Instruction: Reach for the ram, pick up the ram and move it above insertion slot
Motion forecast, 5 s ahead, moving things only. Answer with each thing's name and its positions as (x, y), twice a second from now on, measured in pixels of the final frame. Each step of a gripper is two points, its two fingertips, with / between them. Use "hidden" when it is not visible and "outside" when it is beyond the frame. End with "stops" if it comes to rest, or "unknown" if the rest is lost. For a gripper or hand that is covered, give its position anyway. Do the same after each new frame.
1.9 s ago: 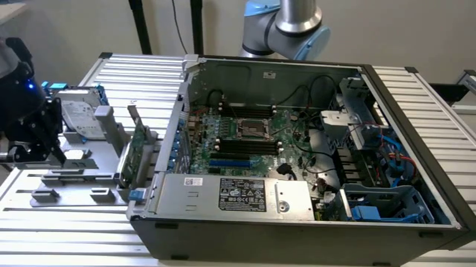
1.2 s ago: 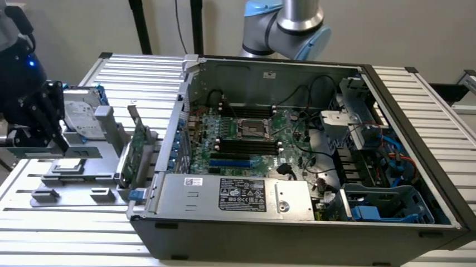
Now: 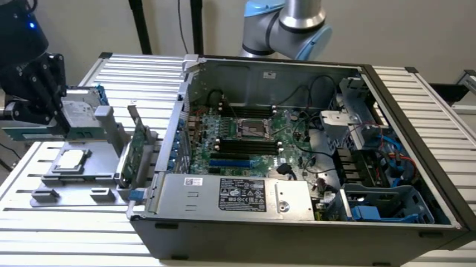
green RAM stick: (54, 133) (62, 129) (70, 126) (78, 123) (87, 120) (95, 117) (103, 114) (111, 110) (119, 107) (126, 103) (133, 99)
gripper: (75, 133)/(75, 134) (82, 128)/(81, 129) (92, 125)/(92, 126) (102, 122)/(102, 123) (111, 119)/(110, 120) (119, 116)/(118, 117) (127, 112)/(127, 113) (135, 108)/(135, 109) (141, 104)/(141, 105) (148, 101)/(148, 102) (155, 98)/(155, 98)

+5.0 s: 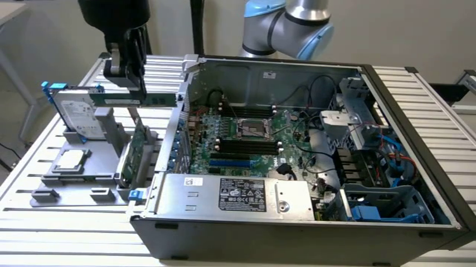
green RAM stick: (133, 99) (141, 97) (150, 95) (159, 93) (168, 92) (176, 90) (184, 89) (194, 87) (202, 86) (211, 85) (220, 83)
gripper: (155, 98)/(155, 98) (163, 95)/(162, 96) (171, 93)/(171, 94) (180, 92)/(180, 92) (188, 90)/(188, 91) (196, 88)/(196, 89) (204, 87)/(204, 88) (212, 86)/(212, 86) (221, 84)/(221, 85) (229, 83)/(229, 84) (238, 82)/(238, 83)

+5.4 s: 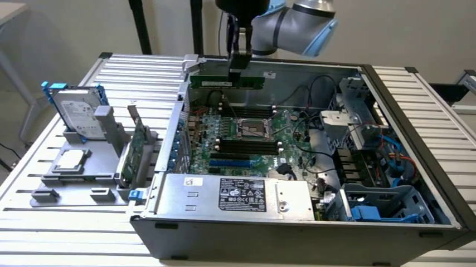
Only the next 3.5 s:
green RAM stick: (228, 82) (237, 81) (244, 80) (248, 79) (248, 79) stops
gripper: (245, 81)/(245, 82) (254, 81)/(254, 81) (262, 80)/(262, 80) (265, 79)/(265, 80) (265, 79)/(265, 79) (266, 77)/(266, 78) stops

